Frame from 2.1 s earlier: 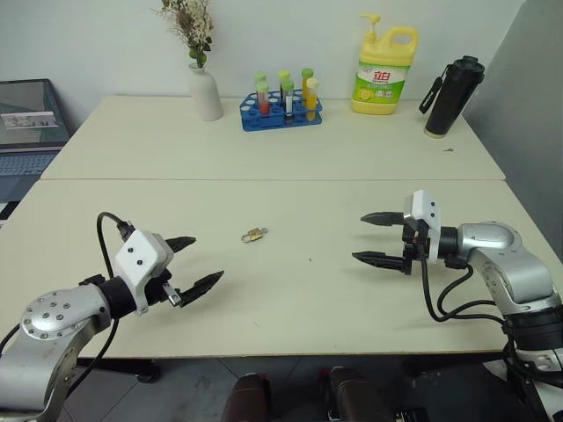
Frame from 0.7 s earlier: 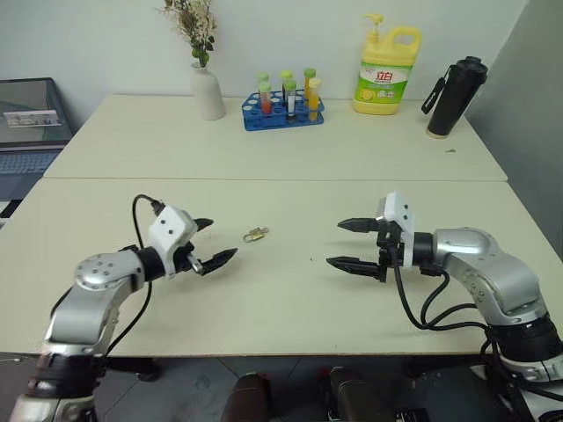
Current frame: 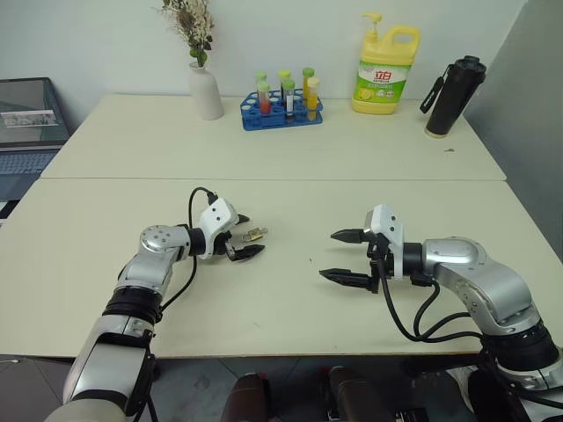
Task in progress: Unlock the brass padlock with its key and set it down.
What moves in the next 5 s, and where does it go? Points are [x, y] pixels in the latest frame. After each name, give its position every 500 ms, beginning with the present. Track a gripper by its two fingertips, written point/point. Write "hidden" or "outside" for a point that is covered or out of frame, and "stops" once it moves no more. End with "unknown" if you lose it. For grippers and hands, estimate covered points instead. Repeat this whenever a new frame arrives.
brass padlock: [252, 236] [253, 236] [264, 241] [307, 246] [317, 243] [318, 243] [320, 244] [321, 244] [319, 244] [318, 248] [317, 250]
small silver key: [262, 231] [263, 232] [276, 238] [321, 245] [332, 243] [332, 243] [334, 244] [335, 244] [334, 244] [334, 248] [333, 250]
left gripper: [250, 219]/[265, 246] [258, 226]/[267, 245] [272, 233]/[276, 244] [318, 237]/[316, 251] [330, 235]/[327, 248] [331, 234]/[328, 247] [333, 235]/[329, 248] [334, 235]/[330, 248] [332, 236]/[329, 249] [331, 239]/[328, 252] [331, 243]/[327, 254]
right gripper: [331, 236]/[319, 272] [331, 234]/[318, 269] [338, 232]/[325, 266] [364, 231]/[350, 264] [350, 231]/[337, 262] [339, 233]/[331, 253] [332, 239]/[331, 246] [334, 240]/[332, 247] [335, 240]/[332, 252] [334, 245]/[332, 251] [334, 249]/[333, 253]

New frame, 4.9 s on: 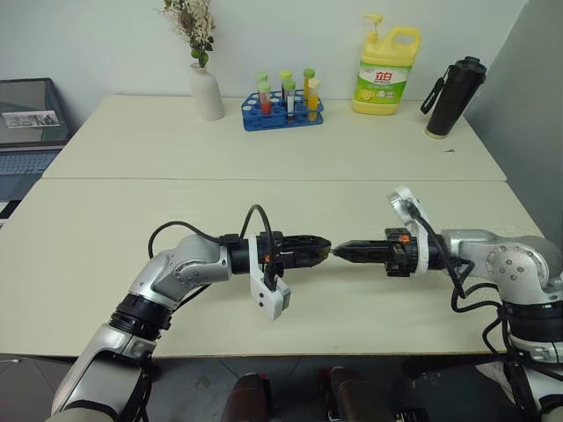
brass padlock: [318, 251] [316, 249] [315, 247] [315, 244] [315, 242] [316, 240] [321, 231] stops
small silver key: [333, 251] [332, 248] [330, 246] [331, 243] [331, 241] [331, 238] [336, 233] stops
left gripper: [331, 244]/[327, 255] [330, 241]/[327, 252] [329, 238]/[326, 250] [329, 235]/[325, 248] [328, 233]/[324, 247] [327, 231]/[324, 245] [313, 216]/[313, 250] [296, 195]/[297, 200] [307, 223]/[305, 226] [312, 231]/[311, 234] [316, 229]/[314, 232]
right gripper: [333, 250]/[333, 252] [338, 245]/[335, 256] [342, 239]/[337, 259] [333, 237]/[327, 258] [327, 236]/[323, 249] [321, 234]/[319, 242] [327, 228]/[323, 236] stops

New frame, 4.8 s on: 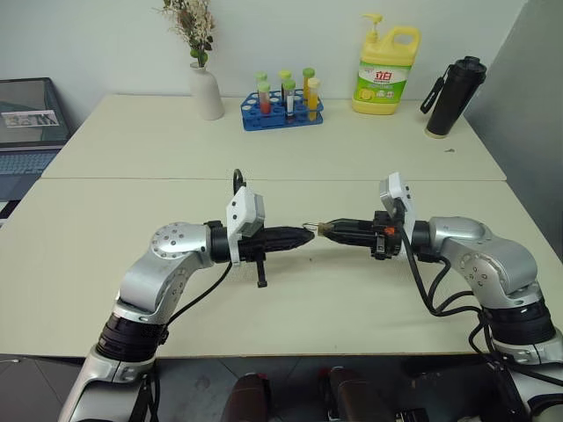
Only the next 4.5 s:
brass padlock: [319, 229] [320, 229] [320, 229] [320, 229] [324, 235] [325, 247] [324, 262] [325, 267] stops
small silver key: [335, 231] [334, 233] [334, 233] [334, 234] [338, 240] [339, 251] [336, 266] [337, 272] stops
left gripper: [315, 234]/[313, 236] [317, 221]/[315, 225] [316, 218]/[314, 222] [312, 214]/[311, 217] [290, 228]/[290, 243] [278, 245]/[280, 278] [282, 258]/[286, 308] [283, 255]/[287, 304] [268, 251]/[276, 296] [257, 247]/[267, 290]
right gripper: [326, 225]/[323, 234] [326, 227]/[323, 235] [325, 228]/[323, 236] [325, 228]/[323, 236] [330, 234]/[327, 243] [331, 246]/[328, 254] [328, 261]/[325, 267] [332, 264]/[328, 272] [354, 253]/[349, 280] [372, 246]/[369, 285]

